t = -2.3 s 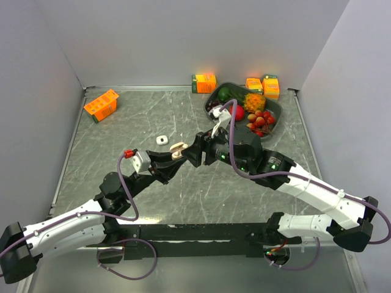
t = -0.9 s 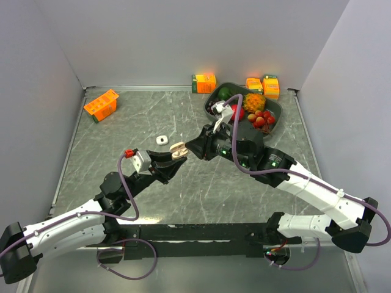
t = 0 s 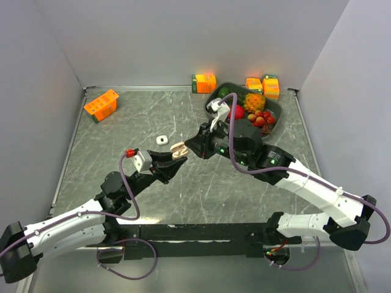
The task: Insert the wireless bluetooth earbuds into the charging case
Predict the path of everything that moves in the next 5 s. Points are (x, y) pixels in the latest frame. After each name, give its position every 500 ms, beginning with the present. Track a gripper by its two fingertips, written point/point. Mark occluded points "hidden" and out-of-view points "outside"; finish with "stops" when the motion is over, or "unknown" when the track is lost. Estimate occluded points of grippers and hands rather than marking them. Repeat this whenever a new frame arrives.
beige charging case: (179, 150) (175, 149) (169, 148) (152, 148) (139, 148) (138, 149) (137, 149) (136, 149) (114, 147) (111, 148) (108, 149)
robot's left gripper: (183, 152)/(186, 157) (183, 152)/(186, 156) (173, 150)/(177, 153) (147, 148)/(152, 150) (143, 150)/(148, 151) (142, 151)/(147, 152) (142, 150)/(147, 152) (142, 150)/(147, 152) (120, 148)/(125, 148) (102, 152)/(107, 149) (105, 152)/(110, 150)
robot's right gripper: (185, 142)/(187, 141) (182, 146)/(193, 140) (203, 146)/(214, 143) (183, 158)/(194, 155) (167, 149)/(178, 147) (171, 151)/(179, 150) (176, 151)/(176, 151) (192, 155)/(194, 153) (153, 120)/(164, 116) (134, 124)/(147, 123) (130, 119)/(143, 118)

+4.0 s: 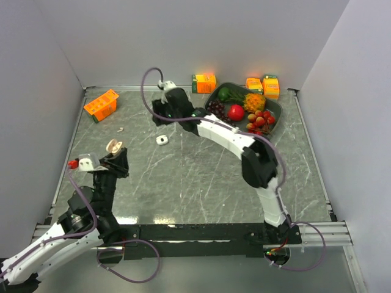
beige charging case: (114, 147) (111, 148) (108, 149) (105, 150) (102, 151) (103, 152) (122, 153) (159, 158) (180, 160) (190, 156) (192, 158)
robot's left gripper: (120, 148)/(125, 148) (102, 152)/(107, 149) (105, 152)/(110, 150) (122, 155)/(127, 155) (107, 152)/(112, 152) (107, 154)/(112, 153) (127, 153)/(131, 153) (166, 164)/(170, 166) (185, 164)/(187, 165) (193, 160)/(195, 161) (194, 164)/(196, 165)
robot's right gripper: (153, 120)/(163, 116) (134, 124)/(147, 123) (130, 119)/(143, 118) (129, 121)/(143, 119) (122, 118)/(134, 119) (122, 121)/(132, 124) (159, 109)/(175, 109) (200, 137)/(216, 135) (209, 150)/(226, 147) stops

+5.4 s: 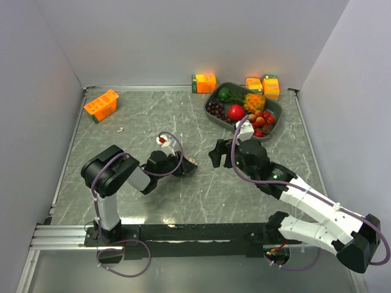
beige charging case: (191, 163) hidden hidden (181, 167) stops
robot's left gripper: (192, 167)/(197, 167) (187, 168)/(197, 167) (175, 169)/(190, 168) (163, 172)/(180, 170) (114, 143)/(128, 133) (110, 134)/(124, 127) (113, 131)/(124, 128) (126, 131)/(131, 130) (128, 141)/(131, 140) (139, 143)/(141, 141) (145, 157)/(146, 154)
robot's right gripper: (210, 153)/(227, 149) (210, 152)/(227, 149) (210, 152)/(227, 149) (210, 152)/(227, 150) (206, 155)/(223, 152) (204, 156)/(221, 152) (204, 157)/(220, 153) (204, 156)/(220, 153) (204, 156)/(219, 154) (203, 163)/(219, 160) (203, 161)/(219, 159)

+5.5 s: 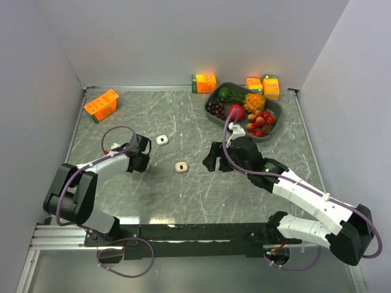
robot's left gripper: (145, 166)/(146, 163) (142, 167)/(146, 159) (135, 156)/(155, 150) (132, 156)/(152, 150) (129, 160)/(147, 151) (124, 164)/(142, 154) (123, 165)/(140, 155) (122, 167)/(140, 156) (123, 168)/(140, 157) (141, 166)/(160, 161) (175, 163)/(195, 163)
robot's right gripper: (204, 161)/(219, 160) (204, 161)/(220, 160) (205, 161)/(221, 159) (200, 165)/(215, 163) (173, 165)/(191, 163) (176, 169)/(193, 166) (179, 168)/(191, 167) (179, 166)/(190, 170) (178, 171)/(195, 174) (193, 149)/(213, 152) (214, 151)/(234, 152)

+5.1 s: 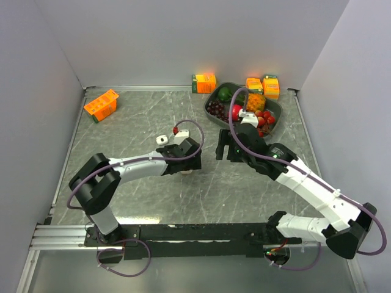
beige charging case: (186, 168) hidden hidden hidden hidden (177, 179) (183, 182) (183, 182) (181, 180) (180, 179) (180, 177)
robot's left gripper: (176, 164)/(196, 163) (174, 171)/(193, 169) (177, 170)/(192, 169) (178, 170)/(191, 170) (175, 176)/(186, 176) (173, 177)/(181, 183) (182, 178)/(189, 189) (181, 175)/(188, 186) (178, 174)/(186, 185) stops
robot's right gripper: (217, 150)/(238, 151) (221, 149)/(242, 151) (222, 150)/(243, 152) (224, 150)/(244, 152) (225, 150)/(245, 152) (203, 157)/(219, 152) (183, 172)/(198, 163) (179, 176)/(193, 167) (178, 177)/(191, 168) (181, 172)/(195, 164) (178, 168)/(189, 163)

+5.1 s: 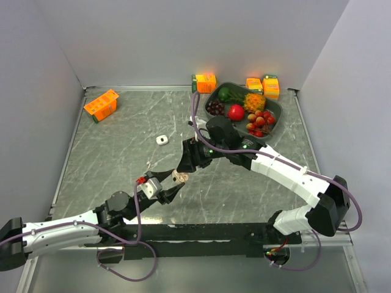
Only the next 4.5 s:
beige charging case: (180, 177) (178, 175) (176, 173) (175, 172) (176, 172) (177, 168) (182, 160) (194, 167) (190, 175) (187, 177)
robot's left gripper: (176, 171)/(184, 182) (175, 170)/(183, 181) (172, 168)/(181, 179) (171, 168)/(179, 179) (171, 168)/(180, 179) (167, 164)/(184, 181) (166, 163)/(181, 181) (179, 164)/(187, 187) (186, 172)/(189, 195) (187, 176)/(188, 193)
robot's right gripper: (177, 170)/(187, 165) (176, 170)/(183, 167) (177, 169)/(184, 167) (178, 169)/(182, 168) (181, 170)/(181, 170) (181, 163)/(181, 163) (189, 154)/(189, 153) (198, 162)/(198, 161) (191, 169)/(191, 168) (188, 172)/(188, 171)

